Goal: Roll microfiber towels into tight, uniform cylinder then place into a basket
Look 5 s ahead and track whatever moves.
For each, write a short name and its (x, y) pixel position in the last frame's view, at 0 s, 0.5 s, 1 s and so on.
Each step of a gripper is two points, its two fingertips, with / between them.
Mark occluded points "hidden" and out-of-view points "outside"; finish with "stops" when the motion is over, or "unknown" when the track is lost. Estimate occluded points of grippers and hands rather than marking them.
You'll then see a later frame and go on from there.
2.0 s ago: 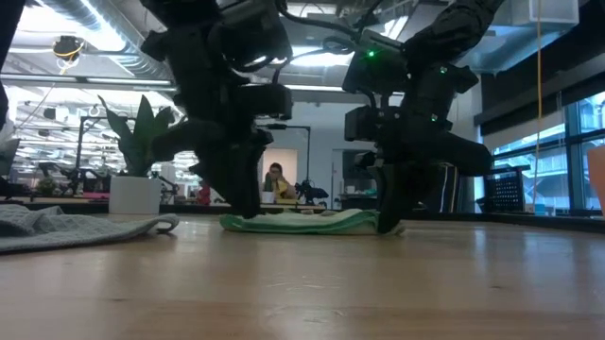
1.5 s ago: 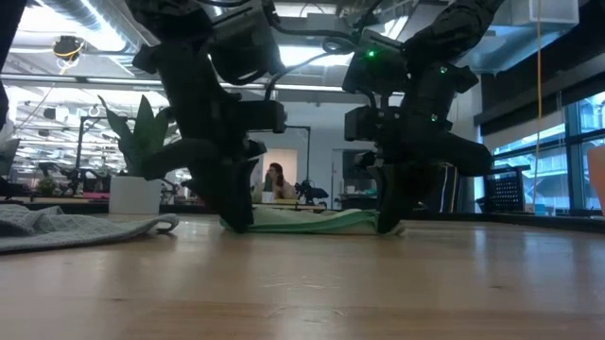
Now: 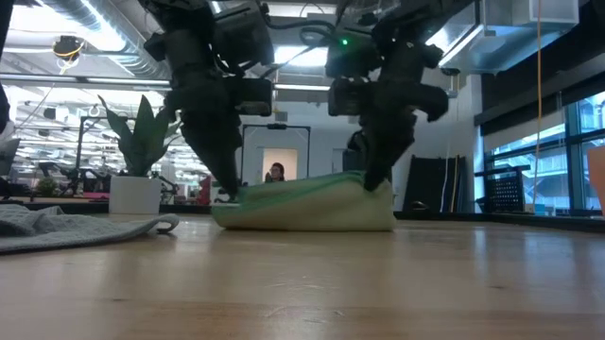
green microfiber towel: (308, 206) (311, 203) (312, 202) (313, 202) (313, 202) (313, 202) (314, 202) (321, 203) (330, 204) (337, 206) (338, 209)
robot's left gripper: (234, 194)/(234, 194) (242, 189)/(242, 188) (264, 181)/(263, 178) (267, 188)/(267, 188) (267, 192)/(267, 190) (269, 205)/(269, 204) (260, 207)/(260, 207) (271, 185)/(271, 185) (283, 202)/(283, 202) (290, 199)/(290, 199) (292, 196)/(293, 198)
robot's right gripper: (370, 188)/(369, 188) (363, 179)/(363, 179) (360, 178)/(360, 178) (359, 178)/(358, 178) (358, 178)/(358, 179) (357, 179)/(357, 179) (366, 181)/(366, 181) (388, 182)/(388, 182) (388, 190)/(388, 190) (385, 191)/(385, 191) (382, 190)/(383, 188)

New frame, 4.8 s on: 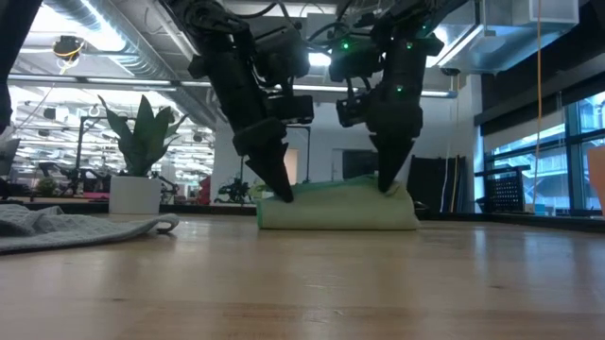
green microfiber towel: (338, 207) (338, 213) (337, 215) (337, 215) (337, 215) (337, 216) (337, 217) (342, 217) (348, 216) stops
robot's left gripper: (291, 198)/(291, 199) (292, 184)/(293, 186) (270, 132)/(271, 131) (261, 128)/(262, 127) stops
robot's right gripper: (383, 190)/(384, 190) (376, 181)/(378, 180) (393, 173)/(385, 177) (368, 180)/(363, 178) (370, 185)/(366, 184) (373, 197)/(369, 194) (372, 203)/(371, 203) (373, 194)/(373, 194) (386, 196)/(386, 196) (385, 197)/(388, 195) (403, 162)/(397, 169)

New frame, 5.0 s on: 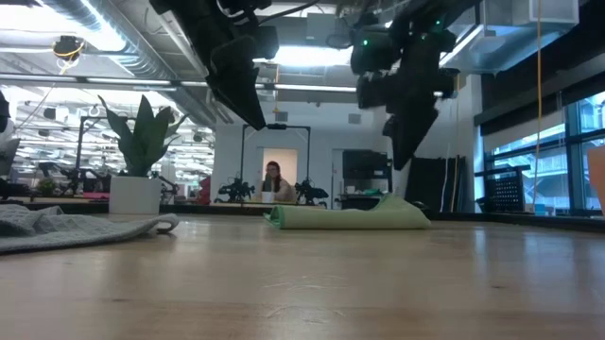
green microfiber towel: (351, 216) (351, 216) (351, 217) (346, 216) (335, 212) (328, 210) stops
robot's left gripper: (262, 128)/(263, 126) (262, 127)/(263, 126) (262, 127)/(264, 126) (262, 127)/(264, 126) (270, 148)/(272, 148) (281, 162)/(280, 162) (281, 189)/(281, 191) (279, 199)/(279, 201) (278, 203)/(278, 205) (278, 201)/(279, 204) (273, 224)/(273, 227)
robot's right gripper: (403, 162)/(397, 169) (395, 195)/(382, 196) (407, 226)/(396, 220) (404, 228)/(401, 227) (373, 212)/(373, 212) (369, 209)/(369, 209) stops

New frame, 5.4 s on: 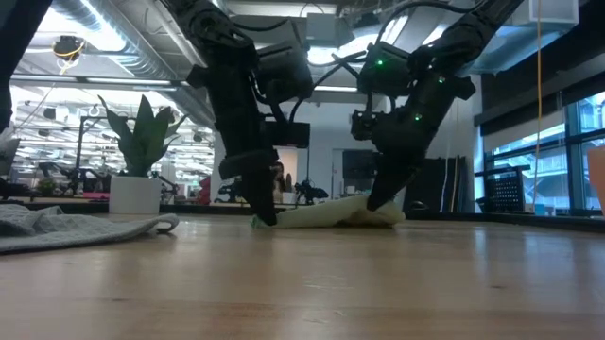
green microfiber towel: (330, 213) (330, 208) (334, 201) (335, 200) (338, 201) (342, 205) stops
robot's left gripper: (266, 230)/(266, 230) (254, 199)/(254, 199) (270, 181)/(270, 181) (271, 184)/(271, 184) (272, 188)/(272, 188) (280, 192)/(280, 192) (285, 199)/(285, 199) (282, 209)/(282, 209) stops
robot's right gripper: (370, 209)/(370, 209) (381, 204)/(381, 205) (383, 189)/(383, 189) (380, 191)/(380, 191) (384, 186)/(384, 187) (386, 198)/(387, 198) (387, 209)/(387, 209) (377, 204)/(384, 208) (373, 174)/(380, 177) (361, 186)/(366, 193) (356, 194)/(361, 198)

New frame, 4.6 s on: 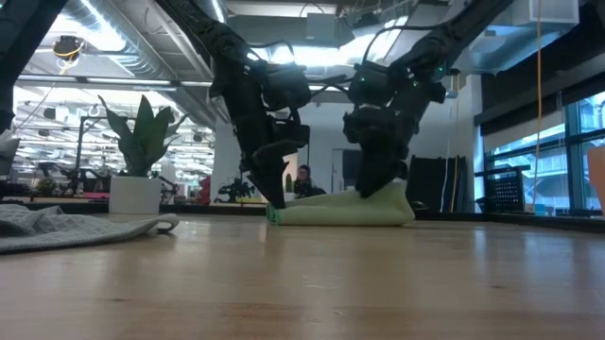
robot's left gripper: (282, 208)/(282, 208) (282, 208)/(282, 208) (282, 207)/(282, 207) (279, 203)/(282, 203) (298, 165)/(301, 163) (297, 201)/(301, 201) (294, 205)/(298, 205) (291, 196)/(294, 197) (275, 161)/(278, 161) (254, 116)/(257, 116) (247, 108)/(250, 107)
robot's right gripper: (357, 190)/(361, 197) (357, 197)/(363, 200) (360, 215)/(365, 217) (360, 215)/(366, 218) (360, 216)/(366, 218) (361, 216)/(367, 219) (359, 209)/(364, 212) (357, 184)/(362, 187) (358, 167)/(363, 171) (376, 154)/(378, 156) (360, 196)/(362, 196)

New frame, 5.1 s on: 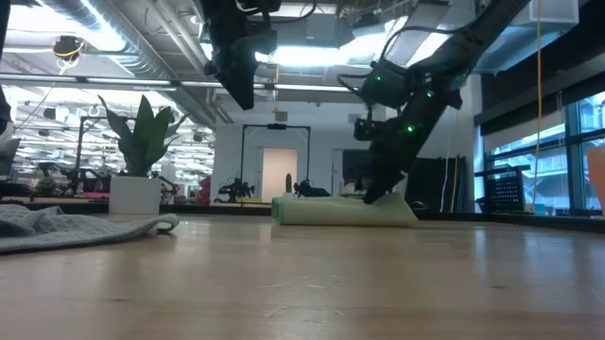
robot's right gripper: (366, 203)/(368, 203) (370, 210)/(373, 209) (372, 214)/(373, 215) (371, 210)/(371, 212) (372, 210)/(373, 211) (369, 182)/(371, 183) (375, 154)/(373, 155) (399, 167)/(392, 167) (404, 214)/(394, 210) (398, 224)/(390, 217) (401, 238)/(394, 231)

